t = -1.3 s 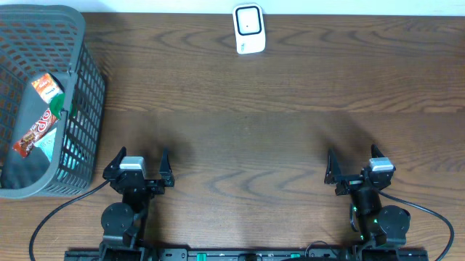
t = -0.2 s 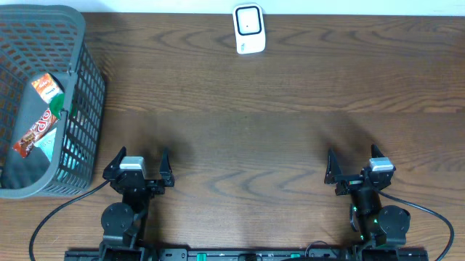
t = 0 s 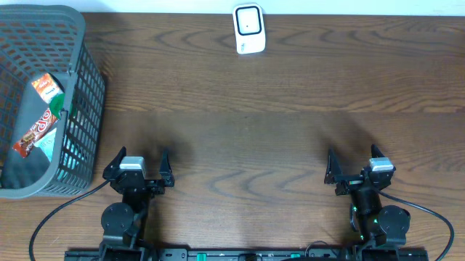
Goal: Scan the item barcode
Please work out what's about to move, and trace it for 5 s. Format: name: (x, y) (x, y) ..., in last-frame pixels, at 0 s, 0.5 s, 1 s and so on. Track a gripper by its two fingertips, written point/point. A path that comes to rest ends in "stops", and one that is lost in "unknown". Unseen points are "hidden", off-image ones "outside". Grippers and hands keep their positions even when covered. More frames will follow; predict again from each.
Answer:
robot's left gripper: (126, 148)/(164, 148) (126, 148)/(164, 148) (130, 149)/(168, 151) (121, 130)/(165, 135) (109, 116)/(157, 115) (18, 94)/(61, 64) outside/(15, 66) (14, 116)/(40, 84) (29, 119)/(52, 89) (51, 117)/(72, 89) (57, 123)/(78, 96)

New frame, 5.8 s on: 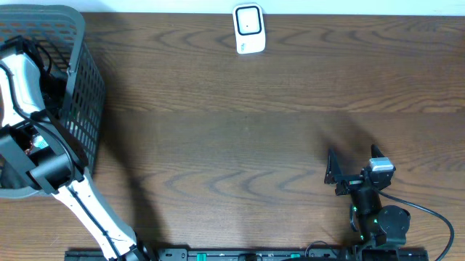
white jar with green lid: hidden hidden hidden hidden (199, 81) (228, 115) (235, 122) (228, 130) stops
robot's left gripper: (67, 125)/(81, 108) (56, 127)/(71, 109) outside/(17, 72) (92, 62)/(115, 41) (187, 86)/(208, 71) (216, 110)/(237, 119) (225, 118)/(241, 130) (207, 120)/(233, 139) (186, 74)/(226, 90) outside/(36, 69) (15, 140)/(44, 108)

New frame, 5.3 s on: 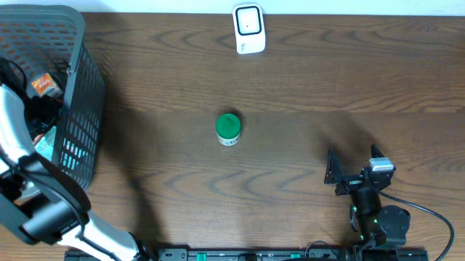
light teal packet: (54, 146) (54, 146) (55, 145) (54, 142) (56, 115) (185, 85) (226, 104) (268, 122) (276, 126) (276, 130) (277, 132)
robot's left gripper: (33, 147)/(59, 119) (54, 159)/(76, 133) (62, 151)/(67, 145) (57, 146)/(59, 144) (21, 104)/(23, 100) (200, 75)/(204, 74) (264, 120)/(267, 121) (255, 122)/(274, 125) (271, 109)/(273, 109) (270, 122)/(271, 122) (265, 130)/(266, 130)

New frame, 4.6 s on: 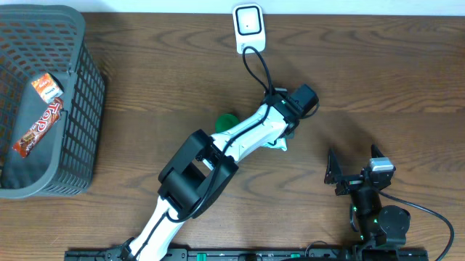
red candy bar: (39, 128) (39, 128) (39, 128) (39, 128) (39, 128) (39, 128) (39, 128) (39, 128) (39, 128) (39, 128) (41, 137)
robot's left gripper: (269, 127)/(271, 127) (265, 125)/(266, 125) (284, 114)/(286, 114) (283, 132)/(284, 132) (268, 123)/(279, 124) (155, 59)/(194, 49) (7, 103)/(39, 67) (34, 146)/(43, 110) (45, 143)/(43, 112) (45, 149)/(40, 119) (42, 146)/(42, 140)

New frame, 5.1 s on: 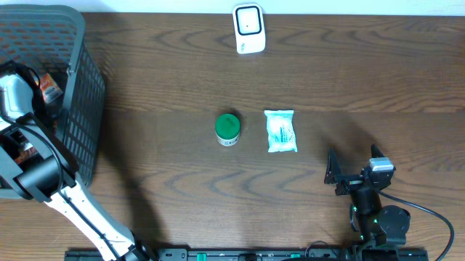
red candy bar: (42, 139) (46, 148) (49, 152) (48, 153) (46, 154) (44, 148) (45, 119) (138, 93) (258, 111) (280, 119) (283, 119)
robot's left gripper: (43, 146)/(43, 145) (21, 135)/(21, 134) (4, 153)/outside (40, 159)/(34, 130) (57, 165)/(47, 139) (51, 156)/(51, 154) outside (145, 75)/(146, 74) (279, 118)/(280, 118) (283, 118)/(284, 118) (284, 120)/(285, 120)

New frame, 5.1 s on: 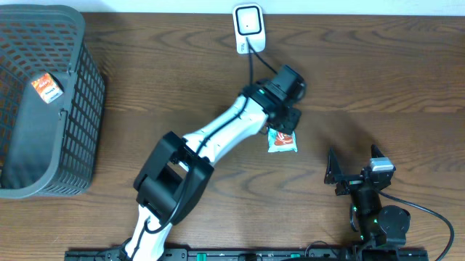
red candy bar: (284, 119) (299, 125) (310, 133) stops
robot's left gripper: (288, 122)/(289, 122) (304, 115)/(306, 116) (294, 132)/(311, 141) (255, 89)/(276, 102) (46, 62)/(93, 54) outside/(15, 55) (25, 86)/(50, 62) (32, 92)/(55, 69) (42, 93)/(55, 80) (18, 84)/(30, 73) (7, 73)/(21, 57)

